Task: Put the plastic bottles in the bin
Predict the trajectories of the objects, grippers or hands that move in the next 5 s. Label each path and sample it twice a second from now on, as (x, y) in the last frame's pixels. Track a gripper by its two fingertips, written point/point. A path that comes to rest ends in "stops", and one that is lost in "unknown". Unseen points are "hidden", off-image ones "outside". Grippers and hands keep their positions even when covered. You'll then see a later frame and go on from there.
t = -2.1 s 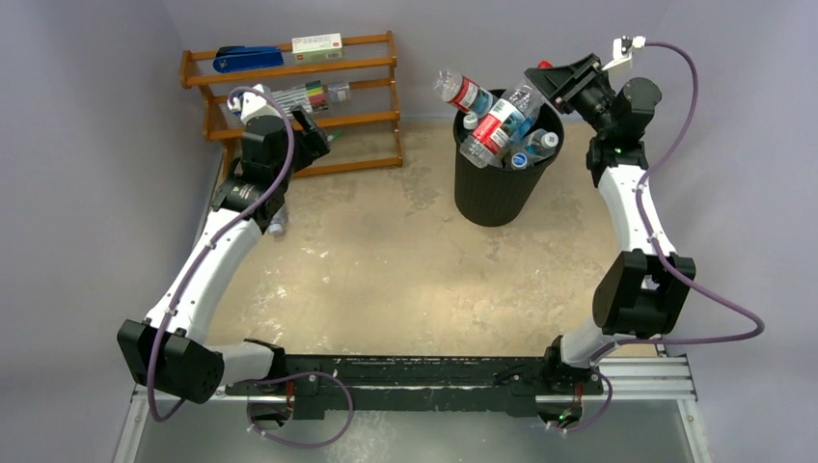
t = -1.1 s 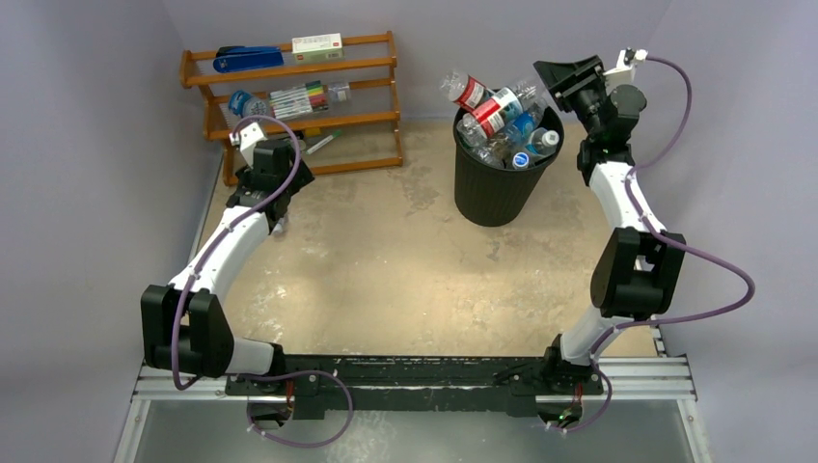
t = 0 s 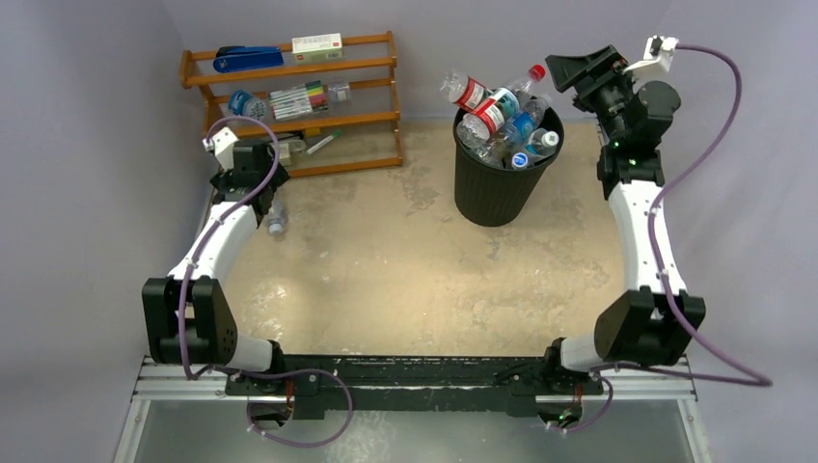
clear bottle with white cap: (276, 210) (268, 211) (276, 202) (322, 178) (401, 148) (447, 152) (493, 157) (514, 140) (530, 123) (533, 117) (527, 119)
robot's left gripper: (246, 195)/(274, 174) (249, 219)/(275, 201) (262, 217)/(275, 207) (322, 189)/(337, 181) (398, 157)/(409, 155) (458, 175)/(464, 176) (483, 177)/(489, 178) (452, 155)/(466, 155) (408, 141)/(424, 141) (402, 145)/(418, 145) (400, 145)/(417, 144)
robot's right gripper: (550, 57)/(571, 71) (543, 86)/(568, 94) (536, 105)/(561, 109) (526, 129)/(552, 128) (508, 162)/(524, 161) (490, 164)/(501, 160) (483, 158)/(490, 156) (495, 141)/(502, 143) (525, 111)/(534, 118) stops

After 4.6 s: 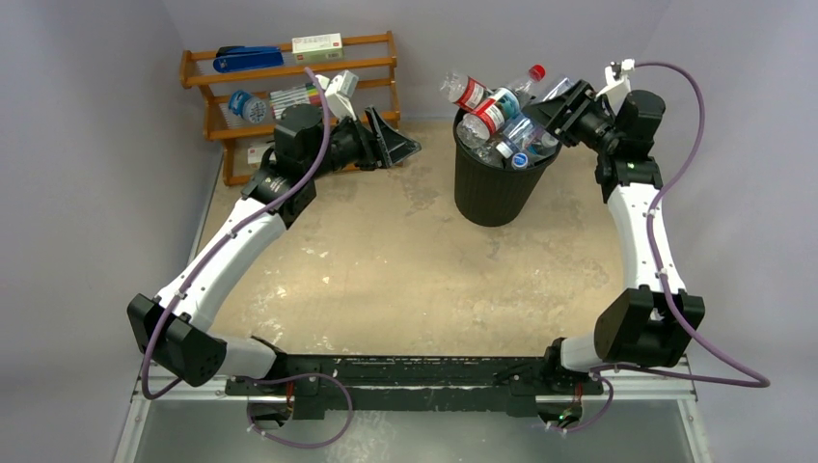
robot's left gripper: (401, 145)/(418, 144) (400, 145)/(417, 144) (400, 146)/(417, 145) (399, 146)/(416, 144) (384, 152)/(408, 149) (357, 161)/(386, 155) (338, 197)/(370, 191) (303, 229)/(336, 219) (232, 228)/(259, 208) (236, 231)/(264, 213) (251, 225)/(281, 212)
robot's right gripper: (525, 108)/(537, 118) (526, 108)/(539, 118) (530, 112)/(544, 121) (536, 115)/(553, 124) (535, 114)/(562, 122) (531, 140)/(561, 145) (531, 166)/(562, 168) (548, 192)/(584, 199) (562, 203)/(597, 217) (564, 199)/(600, 210) (550, 191)/(587, 196)

